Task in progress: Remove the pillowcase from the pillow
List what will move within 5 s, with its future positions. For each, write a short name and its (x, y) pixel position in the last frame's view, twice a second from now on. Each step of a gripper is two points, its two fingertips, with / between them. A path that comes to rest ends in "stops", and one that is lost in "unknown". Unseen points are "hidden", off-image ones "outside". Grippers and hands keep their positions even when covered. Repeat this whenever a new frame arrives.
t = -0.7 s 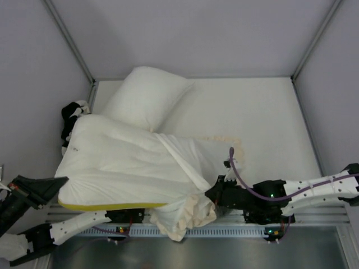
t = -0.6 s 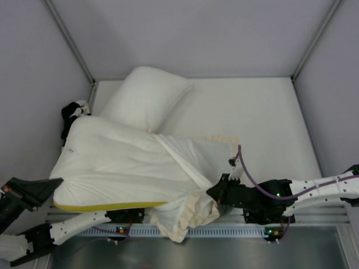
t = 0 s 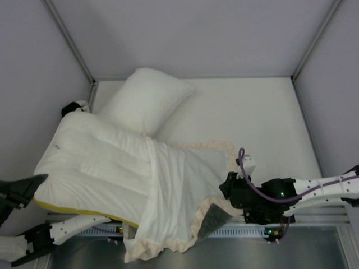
white quilted pillow with yellow edge: (109, 171) (141, 171) (152, 172) (153, 172) (147, 170) (141, 163) (138, 156) (142, 153) (150, 150) (159, 149) (182, 144)
white pillowcase with cream ruffles: (184, 194) (200, 193) (209, 195) (209, 195) (217, 192) (224, 188) (230, 185) (246, 178) (260, 167) (290, 151) (292, 151)
robot's left gripper: (44, 173)/(44, 173) (89, 171)/(89, 171) (101, 175)/(101, 175) (100, 176)/(100, 176) (88, 180)/(88, 180) (56, 184)/(56, 184) (73, 179)/(73, 179) (82, 174)/(82, 174) (96, 175)/(96, 175) (112, 174)/(112, 174) (152, 175)/(152, 175)
robot's right gripper: (220, 185)/(225, 184) (181, 188)/(200, 180) (174, 146)/(194, 141) (179, 149)/(186, 147) (211, 145)/(211, 145) (237, 144)/(237, 144) (248, 140)/(248, 140) (272, 131)/(272, 131) (289, 119)/(290, 119) (342, 89)/(342, 89) (285, 116)/(301, 130)

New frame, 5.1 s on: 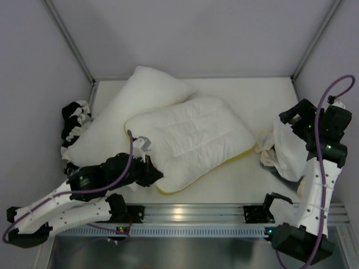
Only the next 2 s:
white quilted pillow with yellow edge: (190, 143) (214, 143) (216, 143) (218, 141) (219, 139)
white pillowcase with cream ruffles: (289, 152) (294, 152) (296, 152) (298, 150) (300, 149)
robot's left gripper: (162, 174)/(162, 175) (199, 183)/(200, 183) (211, 182)/(223, 189) (201, 164)/(216, 172) (186, 172)/(200, 178)
robot's right gripper: (281, 114)/(298, 128) (259, 116)/(276, 125) (248, 130)/(266, 137) (244, 141)/(264, 146) (240, 144)/(260, 148)

